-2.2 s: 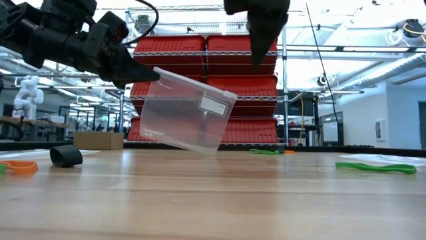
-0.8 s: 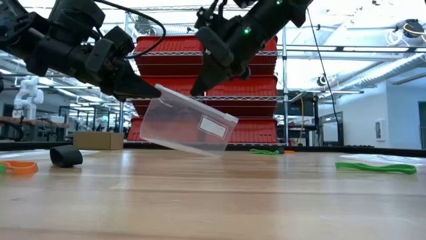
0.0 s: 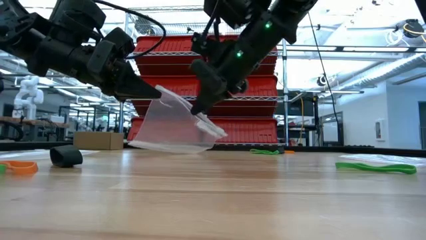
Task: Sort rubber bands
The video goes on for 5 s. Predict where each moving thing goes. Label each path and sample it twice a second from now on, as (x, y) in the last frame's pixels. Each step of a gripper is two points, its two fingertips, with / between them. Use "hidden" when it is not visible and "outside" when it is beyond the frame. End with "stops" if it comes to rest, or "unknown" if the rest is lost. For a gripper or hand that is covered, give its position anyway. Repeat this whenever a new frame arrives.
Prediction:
clear zip bag: (177, 125) (177, 124) (176, 124) (176, 124) (176, 124) (179, 124) (182, 123) (183, 123) stops
robot's right gripper: (192, 112)/(192, 112) (194, 102)/(194, 102) (192, 102)/(192, 102) (190, 105)/(190, 105) (188, 106)/(191, 105) (189, 108)/(193, 106) (191, 90)/(196, 89) (196, 99)/(196, 99) (191, 99)/(191, 99) (188, 99)/(189, 99) (191, 91)/(194, 91)

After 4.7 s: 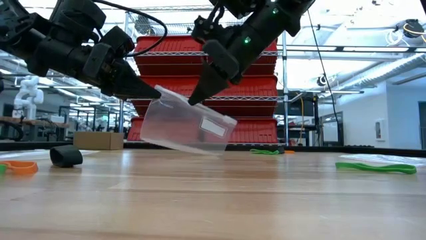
clear zip bag: (186, 123) (186, 123) (185, 123) (184, 123) (181, 112) (189, 108) (190, 110) (180, 93) (174, 92) (178, 98) (188, 98)
robot's left gripper: (160, 96)/(160, 96) (160, 96)/(160, 96) (160, 96)/(160, 96) (160, 96)/(160, 96) (163, 90)/(163, 90) (174, 73)/(174, 73) (180, 69)/(180, 69) (189, 54)/(189, 54) (190, 50)/(190, 50) (188, 53)/(188, 53) (199, 59)/(199, 59)
robot's right gripper: (190, 103)/(191, 103) (193, 85)/(195, 85) (194, 94)/(194, 94) (193, 107)/(193, 107) (182, 100)/(182, 100) (195, 94)/(195, 94) (183, 84)/(183, 84) (197, 100)/(197, 100) (175, 78)/(175, 78) (209, 100)/(209, 100) (199, 89)/(199, 90)

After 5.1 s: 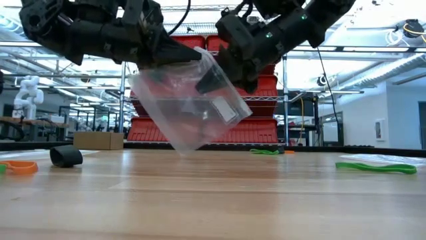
clear zip bag: (190, 98) (206, 97) (188, 89) (180, 83) (163, 63) (178, 80) (208, 86) (218, 95) (224, 102) (232, 106) (230, 109)
robot's left gripper: (200, 57)/(200, 57) (201, 53)/(201, 53) (202, 46)/(202, 46) (203, 45)/(203, 45) (203, 41)/(203, 41) (203, 43)/(203, 43) (201, 58)/(201, 58) (200, 56)/(200, 56) (200, 56)/(200, 56) (197, 67)/(197, 67) (196, 71)/(196, 71)
robot's right gripper: (196, 89)/(198, 92) (190, 72)/(195, 81) (204, 75)/(207, 81) (182, 67)/(183, 69) (164, 54)/(169, 72) (197, 59)/(198, 78) (215, 41)/(215, 64) (222, 57)/(223, 75) (226, 48)/(226, 63) (261, 85)/(259, 85) (283, 131)/(282, 127)

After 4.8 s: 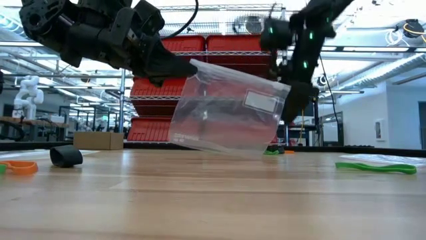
clear zip bag: (230, 109) (230, 109) (230, 109) (230, 109) (230, 109) (231, 107) (230, 106) (228, 106) (221, 105) (225, 105) (228, 105)
wide black rubber band: (277, 150) (276, 149) (276, 149) (280, 119) (249, 56) (225, 46) (227, 54) (233, 64) (237, 74) (235, 70) (234, 69)
robot's right gripper: (285, 125)/(282, 120) (273, 136)/(273, 133) (275, 155)/(275, 152) (268, 131)/(268, 131) (249, 57)/(249, 57) (221, 38)/(221, 38) (224, 50)/(224, 50) (235, 64)/(235, 64) (239, 73)/(240, 75) (229, 65)/(233, 73) (228, 61)/(230, 67)

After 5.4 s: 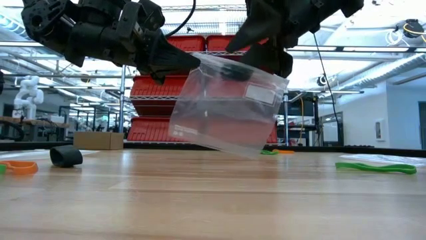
clear zip bag: (228, 105) (230, 105) (230, 105) (229, 105) (222, 104) (215, 103) (212, 102) (209, 101) (195, 99) (193, 99) (204, 99)
wide black rubber band: (236, 72) (236, 76) (236, 76) (235, 77) (228, 90) (221, 104) (212, 111) (203, 116) (192, 117) (184, 119) (205, 119)
robot's right gripper: (226, 51)/(232, 71) (221, 35)/(227, 63) (231, 43)/(232, 50) (236, 70)/(236, 70) (218, 87)/(218, 87) (212, 91)/(213, 92) (201, 77)/(207, 85) (199, 83)/(200, 85) (200, 100)/(201, 101) (184, 87)/(194, 97) (199, 66)/(206, 78)

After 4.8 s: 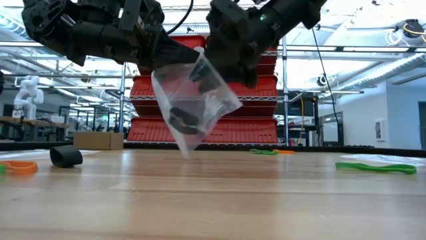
clear zip bag: (193, 99) (226, 99) (231, 105) (232, 105) stops
wide black rubber band: (184, 121) (246, 113) (248, 123) (249, 124) (250, 126) (250, 128) (251, 130) (251, 131) stops
robot's right gripper: (191, 79)/(199, 90) (224, 53)/(229, 65) (282, 52)/(285, 65) outside outside outside outside outside outside outside (353, 92)/(353, 92)

